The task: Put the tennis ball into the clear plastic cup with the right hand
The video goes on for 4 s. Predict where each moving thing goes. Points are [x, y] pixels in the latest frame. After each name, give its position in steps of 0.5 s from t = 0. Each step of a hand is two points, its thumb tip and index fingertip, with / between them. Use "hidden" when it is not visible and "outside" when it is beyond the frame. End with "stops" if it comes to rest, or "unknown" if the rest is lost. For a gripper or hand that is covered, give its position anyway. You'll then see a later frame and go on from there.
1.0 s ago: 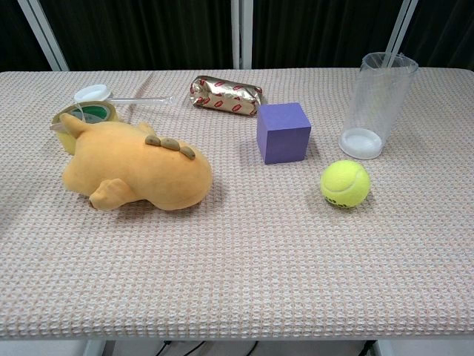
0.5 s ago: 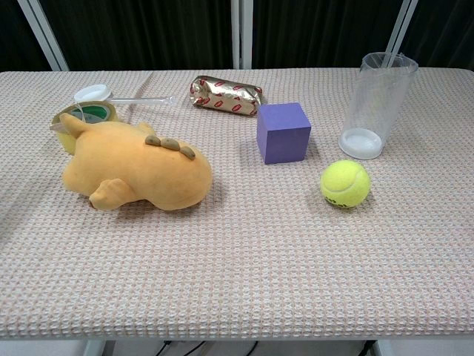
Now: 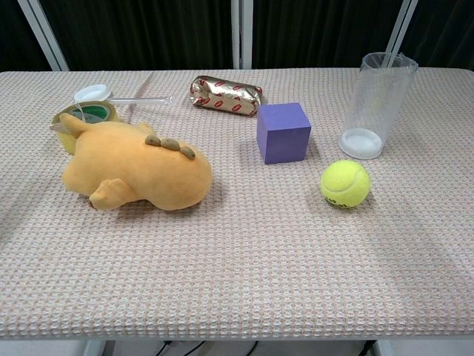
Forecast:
yellow tennis ball: [345, 183] [345, 183] [345, 183] [352, 173] [396, 30] [427, 6] [418, 30] [382, 95] [367, 131]
right robot hand: outside [378, 211]/[333, 131] [354, 215]/[313, 145] [350, 196]/[324, 160] [387, 61]/[368, 11] [416, 26]/[405, 2] [407, 52]/[396, 12] [395, 81]/[385, 10] outside

